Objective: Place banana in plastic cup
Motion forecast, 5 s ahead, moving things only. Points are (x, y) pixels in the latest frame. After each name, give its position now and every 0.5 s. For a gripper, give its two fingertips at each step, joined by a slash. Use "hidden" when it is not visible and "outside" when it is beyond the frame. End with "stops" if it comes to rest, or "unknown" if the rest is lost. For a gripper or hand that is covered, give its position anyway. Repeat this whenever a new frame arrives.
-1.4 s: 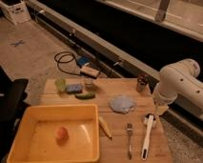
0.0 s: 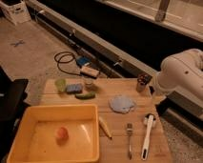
robot's right gripper: (152, 105)/(149, 85) (137, 103)/(134, 84) (129, 106)/(124, 88) (127, 108)/(123, 90) (119, 114)/(117, 96) (110, 121)/(110, 103) (110, 126)/(110, 109) (110, 126)/(110, 109) (111, 127)/(114, 111) (108, 129)/(112, 113) (106, 130)/(110, 114)

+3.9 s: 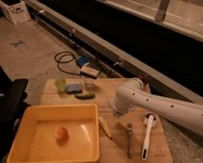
yellow banana: (105, 127) (105, 127) (105, 127) (105, 127) (105, 127) (105, 127) (106, 128) (106, 124) (109, 115) (114, 105) (118, 94)
robot's right gripper: (110, 127)/(113, 110) (109, 129)/(112, 113) (107, 130)/(111, 114) (104, 132)/(107, 116) (103, 134)/(105, 120) (103, 134)/(106, 121) (104, 131)/(105, 124) (104, 128)/(104, 126) (107, 118)/(107, 117) (116, 111)/(116, 109) (119, 94)/(119, 93)

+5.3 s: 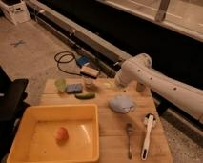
yellow banana: (114, 87) (96, 82) (91, 83) (82, 79) (73, 75) (64, 74) (62, 75) (64, 75) (63, 76) (59, 77) (56, 80)
robot's right gripper: (113, 88)/(113, 87) (96, 84)/(96, 83) (89, 83)/(90, 82) (87, 80)/(87, 79) (75, 76)/(75, 75) (64, 77)/(64, 75) (64, 76)/(64, 75) (67, 77)/(67, 76) (65, 77)/(65, 76) (59, 78)/(59, 77) (57, 81)/(57, 80)

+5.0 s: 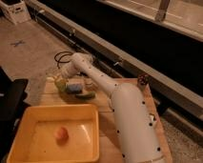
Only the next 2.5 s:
robot's right gripper: (57, 81)/(57, 80) (58, 87)/(58, 77) (59, 90)/(58, 74) (59, 89)/(58, 73) (61, 84)/(61, 67) (70, 75)/(71, 57)

